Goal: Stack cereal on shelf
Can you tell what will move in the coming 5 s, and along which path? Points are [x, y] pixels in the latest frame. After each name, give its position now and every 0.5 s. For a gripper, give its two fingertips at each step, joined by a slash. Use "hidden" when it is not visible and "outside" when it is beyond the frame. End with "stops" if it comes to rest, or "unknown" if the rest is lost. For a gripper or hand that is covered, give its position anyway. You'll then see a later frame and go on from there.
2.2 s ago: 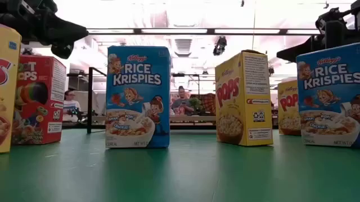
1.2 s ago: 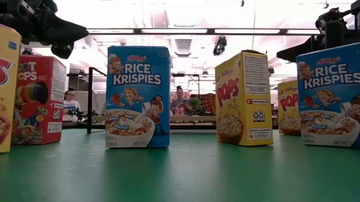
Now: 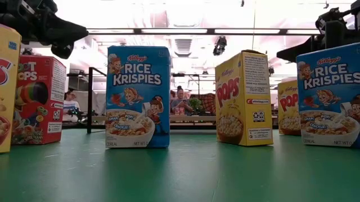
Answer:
robot's left gripper: [87, 33]/[85, 31] [87, 33]/[85, 31] [87, 33]/[85, 31] [87, 33]/[85, 31] [87, 33]/[85, 31] [84, 4]/[83, 1] outside outside [92, 1]/outside [96, 5]/[95, 3] [98, 8]/[97, 6]
robot's right gripper: [274, 66]/[274, 66] [274, 66]/[274, 66] [274, 66]/[274, 66] [274, 66]/[274, 66] [274, 63]/[274, 63] [273, 37]/[273, 37] [275, 29]/[275, 29] [268, 21]/[268, 21] [285, 42]/[285, 42] [293, 50]/[295, 51] [289, 61]/[303, 66]

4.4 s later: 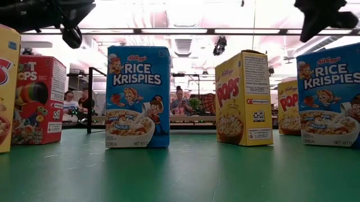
yellow Corn Pops cereal box: [294, 107] [294, 107] [294, 107] [294, 107] [294, 107] [292, 101] [278, 68] [251, 45] [222, 37] [193, 30] [176, 52]
robot's left gripper: [95, 5]/[94, 2] [98, 8]/[97, 6] stops
robot's right gripper: [295, 48]/[295, 49] [291, 62]/[303, 65] [285, 72]/[301, 76] [283, 89]/[297, 90] [285, 87]/[294, 89] [286, 86]/[294, 88] [270, 49]/[277, 52] [254, 13]/[260, 18] outside outside/[194, 5] [172, 39]/[176, 42]

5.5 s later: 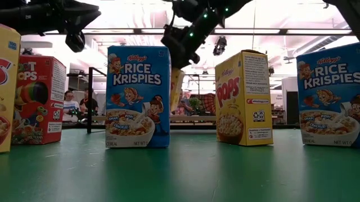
yellow Corn Pops cereal box: [168, 90] [164, 96] [164, 96] [164, 96] [164, 96] [164, 96] [164, 96] [164, 96] [164, 96] [164, 96] hidden
robot's left gripper: [100, 12]/[99, 9] [102, 15]/[101, 12] [106, 20]/[105, 18] [109, 23]/[108, 21] [109, 19]/[108, 17] [108, 14]/[107, 11] [110, 15]/[110, 13] [115, 17]/[114, 15] stops
robot's right gripper: [163, 73]/[167, 74] [161, 76]/[169, 77] [158, 44]/[165, 48] [183, 52]/[183, 52] [180, 72]/[181, 72] [173, 78]/[173, 78] [173, 77]/[173, 77] [190, 81]/[190, 81] [184, 84]/[184, 84] [181, 89]/[181, 89] [173, 88]/[173, 88]

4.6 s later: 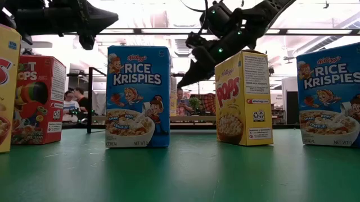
robot's left gripper: [117, 17]/[117, 15] [117, 16]/[117, 14] [116, 15]/[116, 13] [112, 1]/outside [116, 12]/[116, 11] [116, 13]/[116, 12] stops
robot's right gripper: [177, 86]/[178, 86] [172, 91]/[172, 91] [164, 93]/[164, 92] [165, 82]/[165, 82] [166, 79]/[166, 79] [164, 89]/[164, 89] [156, 87]/[156, 87] [153, 86]/[153, 86] [145, 79]/[145, 79] [148, 83]/[148, 83] [153, 87]/[153, 87]

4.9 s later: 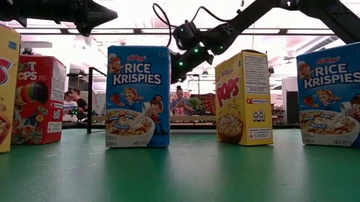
robot's right gripper: [152, 86]/[152, 86] [157, 88]/[157, 88] [167, 85]/[167, 85] [165, 81]/[165, 81] [160, 91]/[160, 91] [155, 87]/[156, 87] [154, 85]/[154, 85] [153, 83]/[153, 83] [150, 87]/[150, 87] [151, 88]/[151, 88] [148, 81]/[148, 81]

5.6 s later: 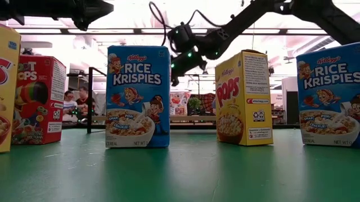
robot's right gripper: [142, 87]/[142, 87] [146, 91]/[146, 91] [146, 89]/[146, 89] [151, 96]/[151, 96] [149, 89]/[149, 89] [147, 89]/[147, 89] [148, 85]/[148, 85] [147, 88]/[147, 88] [148, 86]/[148, 86] [143, 82]/[143, 82] [142, 83]/[142, 83]

